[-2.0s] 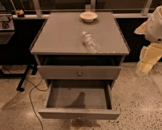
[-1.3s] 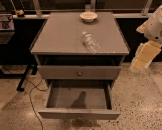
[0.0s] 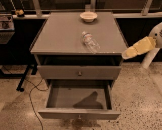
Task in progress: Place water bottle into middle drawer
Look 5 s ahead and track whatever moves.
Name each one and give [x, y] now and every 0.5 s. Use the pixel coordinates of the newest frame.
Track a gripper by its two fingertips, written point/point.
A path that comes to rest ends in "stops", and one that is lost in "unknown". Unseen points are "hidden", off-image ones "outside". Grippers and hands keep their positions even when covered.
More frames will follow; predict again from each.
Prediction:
robot gripper with yellow fingers: [123, 56]/[154, 38] [114, 51]/[146, 38] [104, 44]/[136, 36] [95, 41]/[126, 34] [90, 41]/[121, 35] [90, 40]/[120, 36] [87, 38]/[119, 38] [83, 37]/[114, 39] [80, 38]/[110, 40] [79, 40]/[108, 43] [81, 43]/[105, 45]

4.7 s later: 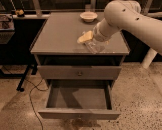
clear plastic water bottle: [91, 42] [91, 42] [91, 42] [90, 42] [90, 42] [90, 42] [94, 42] [99, 45] [105, 53] [104, 56] [104, 60]
robot gripper with yellow fingers: [78, 41]/[107, 44] [82, 44]/[104, 46] [86, 47]/[100, 48] [86, 48]/[99, 48] [86, 48]/[98, 47] [87, 48]/[98, 47] [91, 48]/[101, 49] [97, 52]/[105, 53] [104, 61]/[111, 60] [102, 64]/[109, 64] [100, 67]/[106, 68]

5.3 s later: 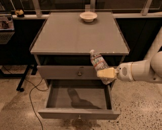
clear plastic water bottle: [101, 67] [98, 77] [97, 82] [96, 85] [92, 93] [87, 98] [84, 99] [84, 98] [83, 96] [81, 93] [80, 92]
robot gripper with yellow fingers: [98, 74]/[104, 75] [95, 83]/[101, 84] [94, 88]/[100, 89] [93, 91]/[99, 92] [89, 98]/[95, 100] [85, 102]/[91, 104] [81, 103]/[87, 105] [81, 102]/[87, 104] [80, 100]/[86, 102] [79, 97]/[85, 99] [78, 95]/[84, 98]

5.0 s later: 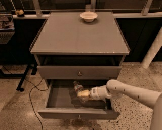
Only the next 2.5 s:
clear plastic water bottle: [80, 92] [81, 92] [81, 94] [81, 95] stops
robot gripper with yellow fingers: [78, 95]/[84, 98] [78, 95]/[84, 98] [78, 96]/[84, 100] [78, 98]/[84, 101] stops

